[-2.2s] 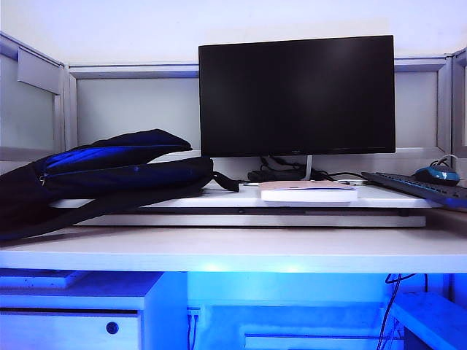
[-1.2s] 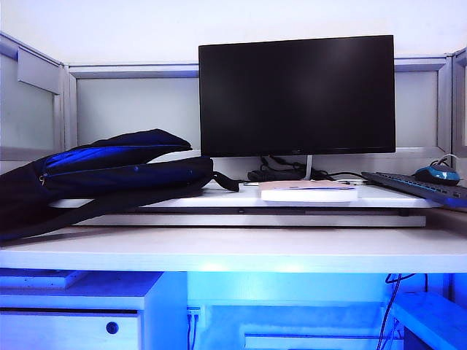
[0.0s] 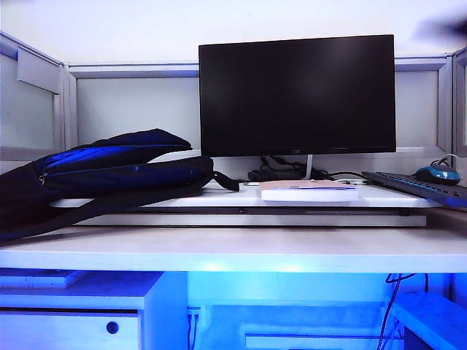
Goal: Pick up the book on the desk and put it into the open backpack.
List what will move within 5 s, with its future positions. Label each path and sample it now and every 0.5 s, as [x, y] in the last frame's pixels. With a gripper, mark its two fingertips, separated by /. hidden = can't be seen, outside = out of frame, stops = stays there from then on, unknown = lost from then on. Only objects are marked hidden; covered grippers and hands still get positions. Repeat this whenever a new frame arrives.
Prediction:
pink-covered book: [308, 191] [308, 191] [308, 191] [306, 189] [306, 188] [288, 155] [269, 120] [235, 110] [219, 127] [211, 137] [209, 147]
black backpack: [95, 180] [95, 180] [95, 180] [95, 180] [95, 180] [96, 178] [97, 175] [105, 166] [121, 160] [143, 156] [156, 165]
robot's left gripper: outside [75, 120]/[90, 68] [83, 142]/[97, 95] [89, 157]/[103, 111] [90, 164]/[104, 118] [106, 154]/[117, 112] [120, 126]/[120, 124] [128, 89]/[128, 87] [156, 85]/[156, 83] [194, 61]/[194, 58] [211, 94]/[210, 43]
robot's right gripper: outside/[409, 27] [353, 104]/[363, 157] [334, 148]/[343, 196] [334, 171]/[346, 213] [339, 189]/[341, 194] [334, 170]/[335, 176] [307, 109]/[307, 115] [263, 91]/[263, 97] [240, 99]/[240, 105] [228, 105]/[229, 111] [225, 109]/[241, 145]

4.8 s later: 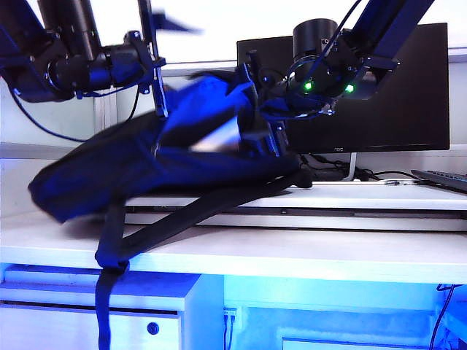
black backpack: [159, 156] [150, 181] [144, 179] stops
robot's left gripper: [208, 73]/[204, 31] [214, 142]/[225, 95] [183, 112]/[210, 96] outside outside outside outside outside outside outside outside
robot's right gripper: [223, 96]/[234, 133] [254, 140]/[279, 170] [282, 117]/[317, 125] [318, 25]/[354, 25] outside outside outside outside outside outside outside

